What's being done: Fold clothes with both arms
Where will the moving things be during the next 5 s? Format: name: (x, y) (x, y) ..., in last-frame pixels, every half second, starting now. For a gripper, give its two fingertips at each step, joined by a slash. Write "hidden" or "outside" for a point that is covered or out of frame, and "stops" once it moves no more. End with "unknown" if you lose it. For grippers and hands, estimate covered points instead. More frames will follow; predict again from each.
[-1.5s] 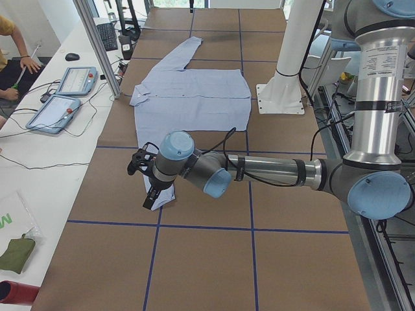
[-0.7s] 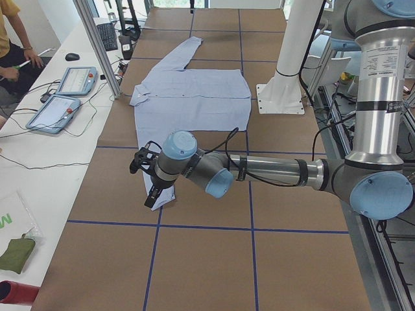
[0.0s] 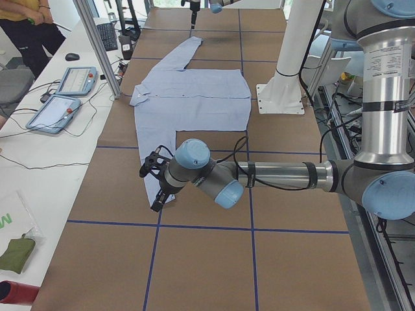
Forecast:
robot's right gripper: (193, 29)/(194, 25) (193, 35)/(198, 32) (197, 38)/(202, 35) (199, 38)/(204, 36) (199, 39)/(203, 37) (198, 40)/(203, 37) (199, 40)/(203, 38) (200, 40)/(202, 39) (200, 39)/(200, 39) (190, 43)/(190, 43) (182, 57)/(182, 57)

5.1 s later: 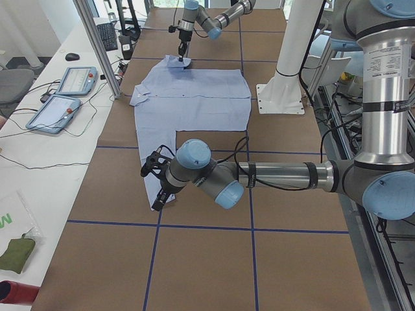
robot's left gripper: (156, 205)/(167, 186) (156, 206)/(167, 186) (156, 206)/(168, 186) (156, 206)/(168, 186) (157, 204)/(169, 185) (157, 204)/(169, 184) (160, 201)/(172, 181) (166, 198)/(174, 178) (166, 203)/(170, 183) (165, 202)/(167, 186) (171, 199)/(172, 188)
robot's right gripper: (181, 61)/(181, 61) (177, 74)/(177, 74) (176, 85)/(176, 85) (177, 90)/(177, 90) (175, 91)/(175, 91) (172, 93)/(172, 92) (168, 94)/(173, 90) (166, 83)/(173, 80) (169, 67)/(176, 65) (170, 63)/(176, 61) (170, 63)/(176, 61)

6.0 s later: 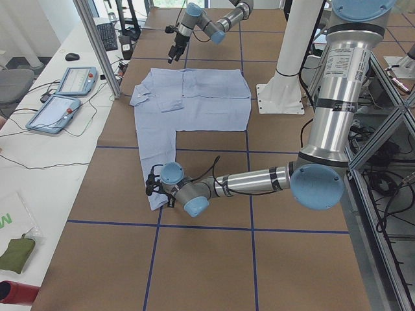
light blue shirt: (184, 111) (184, 111) (185, 109) (186, 107) (187, 106) (189, 104) (190, 102) stops
robot's left gripper: (170, 205)/(172, 192) (170, 199)/(170, 196) (163, 177)/(163, 177) (149, 134)/(149, 134) (161, 99)/(161, 99) (168, 81)/(168, 81) (173, 77)/(173, 77) (177, 76)/(177, 75) (180, 77)/(180, 72) (182, 80)/(181, 70) (181, 87)/(181, 76)
robot's right gripper: (170, 63)/(176, 61) (170, 64)/(176, 62) (171, 64)/(177, 62) (172, 61)/(178, 58) (173, 56)/(179, 53) (176, 51)/(181, 48) (177, 51)/(183, 47) (182, 48)/(187, 45) (184, 48)/(189, 45) (185, 49)/(191, 47) (200, 59)/(207, 58)

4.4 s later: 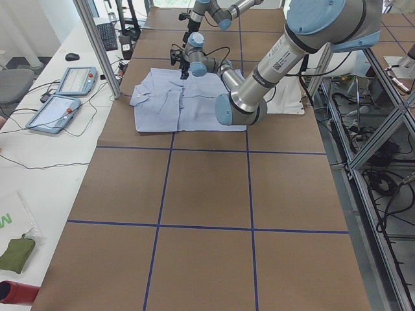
robot's left gripper: (182, 79)/(181, 70) (182, 86)/(181, 76) (173, 97)/(174, 86) (171, 102)/(173, 91) (172, 103)/(173, 91) (172, 103)/(174, 92) (172, 103)/(174, 92) (172, 103)/(174, 92) (183, 107)/(183, 95) (213, 117)/(210, 103) (233, 127)/(228, 114)
robot's right gripper: (184, 48)/(190, 46) (197, 58)/(204, 57) (223, 71)/(229, 68) (234, 74)/(241, 71) (235, 71)/(241, 68) (236, 71)/(242, 68) (236, 72)/(241, 69) stops

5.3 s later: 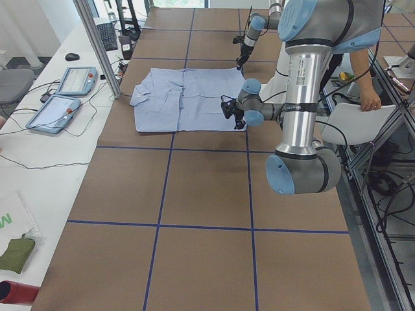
light blue shirt: (191, 101) (191, 101) (191, 101) (191, 101) (192, 100) (192, 99) (194, 99) (193, 99) (189, 100) (186, 99) (182, 99)
robot's left gripper: (238, 129)/(232, 117) (243, 130)/(238, 120) (244, 132)/(239, 122) (242, 129)/(240, 126) (241, 125)/(241, 125) (245, 119)/(245, 119) (251, 119)/(251, 119) (250, 112)/(250, 112) (231, 106)/(231, 106) (224, 105)/(223, 105) (220, 106)/(220, 106)
robot's right gripper: (238, 70)/(238, 70) (238, 70)/(238, 70) (238, 70)/(238, 70) (238, 70)/(238, 70) (238, 70)/(238, 70) (240, 68)/(240, 68) (244, 65)/(245, 65) (241, 61)/(241, 61) (226, 54)/(227, 54) (217, 47)/(217, 47) (212, 45)/(213, 45)

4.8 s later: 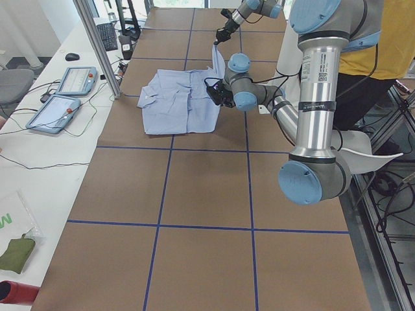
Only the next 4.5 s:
light blue shirt: (184, 99) (181, 99) (178, 100) (175, 101) (173, 101) (171, 102) stops
robot's left gripper: (221, 105)/(221, 105) (209, 110)/(209, 110) (185, 107)/(185, 107) (174, 107)/(173, 107) (160, 117)/(160, 117) (148, 120)/(148, 120) (142, 125)/(142, 125) (142, 129)/(142, 129) stops
robot's right gripper: (213, 45)/(214, 45) (207, 47)/(207, 47) (193, 48)/(193, 48) (181, 47)/(181, 48) (174, 58)/(174, 58) (170, 63)/(170, 63) (166, 68)/(166, 68) (161, 64)/(162, 64) stops

